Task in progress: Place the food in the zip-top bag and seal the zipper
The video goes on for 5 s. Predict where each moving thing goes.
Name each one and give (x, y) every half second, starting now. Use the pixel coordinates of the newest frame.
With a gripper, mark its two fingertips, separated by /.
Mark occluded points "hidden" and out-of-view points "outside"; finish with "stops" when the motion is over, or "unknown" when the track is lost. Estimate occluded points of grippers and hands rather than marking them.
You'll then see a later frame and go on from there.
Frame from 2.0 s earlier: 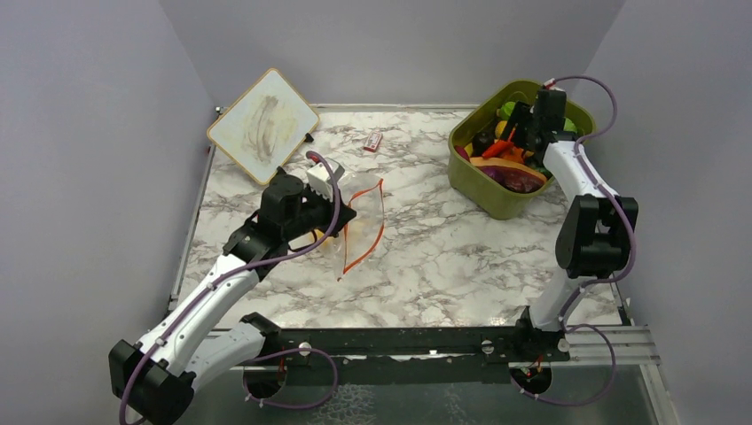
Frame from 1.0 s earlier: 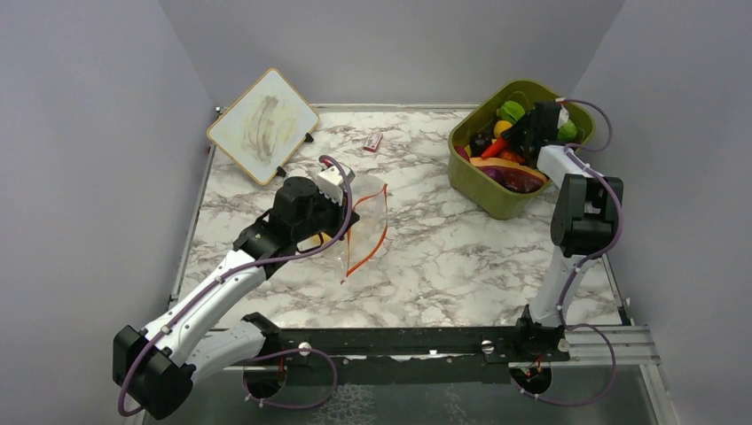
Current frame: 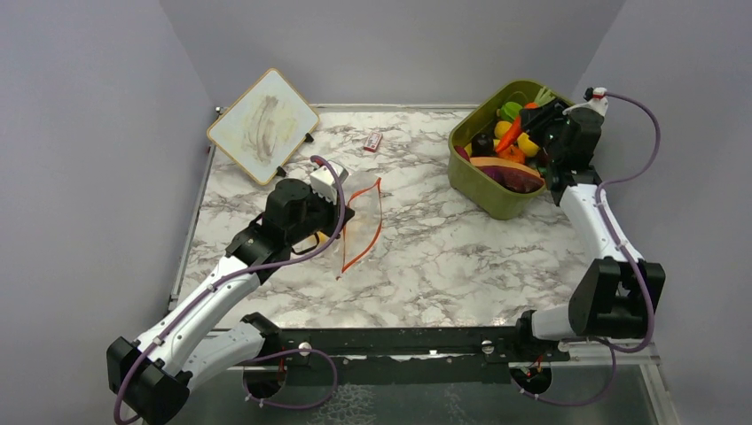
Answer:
clear zip-top bag with red zipper: (350, 223) (350, 223) (368, 219) (380, 220) (383, 227) (383, 227) (383, 228) (381, 231) (377, 236) (382, 232) (377, 229)
yellow bell pepper: (315, 234) (315, 232) (350, 232) (376, 237) (381, 240) (381, 243) (380, 245) (374, 248) (362, 252) (361, 266) (368, 255)
orange carrot with green top: (518, 124) (513, 141) (490, 163) (455, 184) (417, 200) (388, 198) (379, 193) (384, 200) (387, 205) (376, 221) (383, 218)
robot's left gripper: (354, 211)/(354, 211) (354, 210)/(354, 210) (362, 203)/(362, 203) (374, 209)/(374, 209) (381, 211)/(381, 211) (382, 212)/(382, 212) (381, 213)/(381, 213) (380, 212)/(380, 213) (379, 213)/(379, 213) (378, 212)/(378, 212) (373, 213)/(373, 213)
robot's right gripper: (524, 111)/(534, 119) (515, 127)/(526, 131) (493, 145)/(503, 141) (451, 180)/(457, 168) (412, 205)/(414, 186) (381, 204)/(381, 184) (374, 200)/(375, 181) (379, 206)/(381, 188) (384, 215)/(386, 194) (385, 214)/(386, 202) (390, 220)/(394, 197)

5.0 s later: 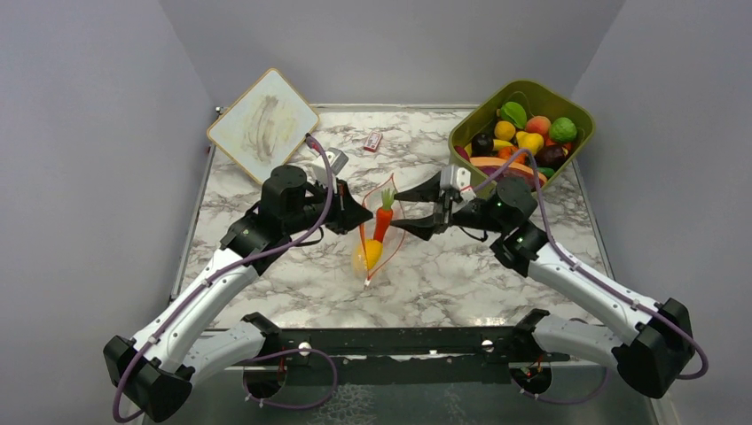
clear zip-top bag with red zipper: (377, 229) (367, 218) (361, 223) stops
yellow bell pepper: (368, 255) (350, 241) (345, 242) stops
orange carrot with green top: (383, 218) (363, 204) stops
robot's left gripper: (372, 213)/(373, 213) (358, 201)/(358, 201) (356, 208)/(356, 209) (356, 210)/(356, 211) (350, 207)/(350, 207) stops
robot's right gripper: (391, 220)/(394, 196) (414, 166)/(428, 157) (438, 141)/(462, 133) (493, 126)/(523, 120) (508, 116)/(534, 109) (498, 107)/(523, 98) (496, 117)/(518, 105) (500, 114)/(520, 102) (502, 115)/(515, 106) (508, 113)/(516, 108) (514, 108)/(522, 104)

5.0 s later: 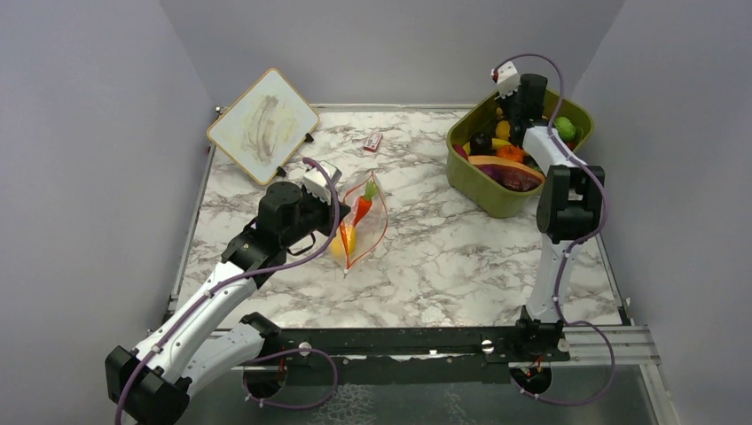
clear zip-top bag with red zipper: (358, 221) (357, 220) (355, 218) (359, 210) (363, 202) (373, 209) (378, 212) (380, 213) (378, 216) stops
yellow bell pepper: (343, 242) (342, 241) (341, 241) (342, 236) (344, 231) (360, 229) (364, 236) (367, 241) (360, 245) stops
orange carrot with green top: (363, 205) (362, 205) (361, 204) (361, 198) (361, 193) (379, 195) (380, 200) stops
green star fruit: hidden hidden (510, 114) (479, 141) (448, 169) (403, 194) (383, 202) (383, 208) (379, 224) (376, 233) (375, 232)
robot's left gripper: (349, 206)/(349, 207) (347, 205)/(348, 205) (346, 204)/(346, 204) (348, 204)/(349, 204) (359, 184)/(360, 184) (370, 189)/(370, 189) (374, 194)/(374, 195) stops
robot's right gripper: (514, 108)/(522, 103) (527, 95)/(537, 92) (512, 111)/(522, 111) (492, 140)/(500, 138) (453, 166)/(459, 161) (406, 192)/(409, 186) (389, 194)/(394, 191) (384, 197)/(393, 193) (386, 186)/(398, 179) (410, 160)/(431, 148) (463, 129)/(488, 124)

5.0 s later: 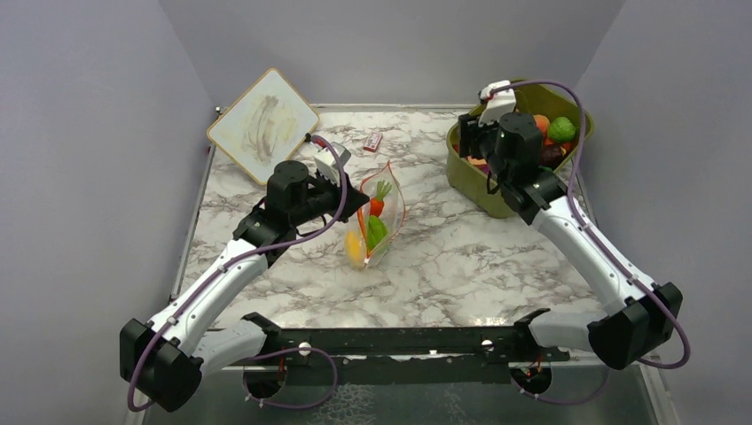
round bumpy green fruit: (562, 129) (562, 129) hidden hidden hidden hidden hidden hidden hidden (478, 152) (434, 177)
robot's right gripper: (462, 130)/(488, 124) (516, 136)/(546, 135) (550, 133)/(579, 134) (545, 125)/(575, 125) (542, 127)/(574, 126) (543, 131)/(571, 129) (546, 132)/(569, 130) (541, 112)/(567, 112) (505, 141)/(530, 141) (469, 160)/(491, 157) (434, 187)/(447, 178)

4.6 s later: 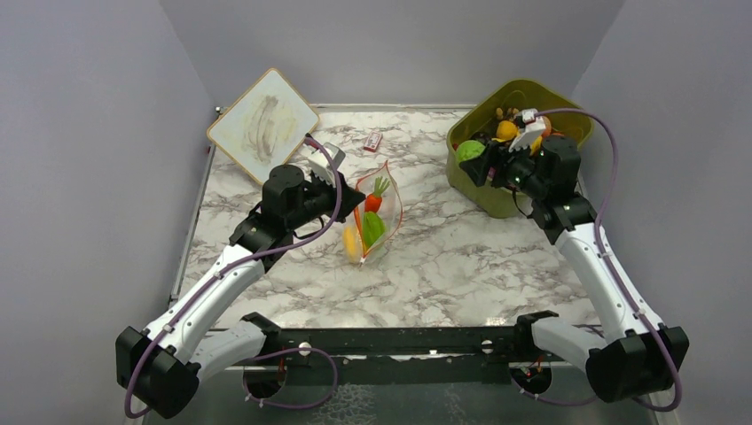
round bumpy green fruit: (471, 155) (425, 182) (384, 207) (380, 202) (379, 202) (380, 218) (384, 223) stops
robot's right gripper: (463, 163)/(484, 159) (427, 192)/(439, 182) (381, 220)/(390, 205) (378, 215)/(394, 202) (374, 207)/(391, 195) (377, 205)/(398, 191) (397, 193)/(418, 179) (431, 141)/(462, 134) (495, 131)/(525, 132) (511, 127)/(539, 127) (513, 129)/(542, 129)

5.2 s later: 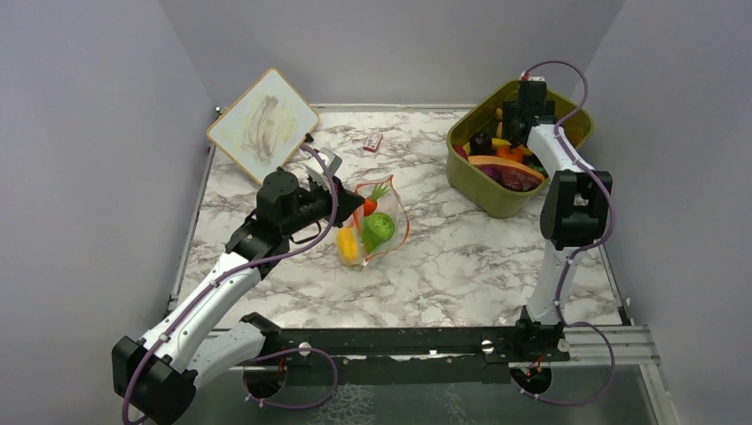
yellow pear: hidden hidden hidden hidden hidden (530, 136) (516, 138) (463, 155) (417, 181) (393, 205) (388, 205)
robot's right gripper: (514, 134)/(543, 134) (520, 139)/(550, 139) (520, 139)/(546, 139) (519, 141)/(541, 142) (516, 142)/(538, 143) (523, 140)/(547, 143) (514, 141)/(537, 145) (459, 157)/(478, 153) (412, 190)/(423, 178) (392, 211)/(401, 202) (388, 206)/(404, 202)

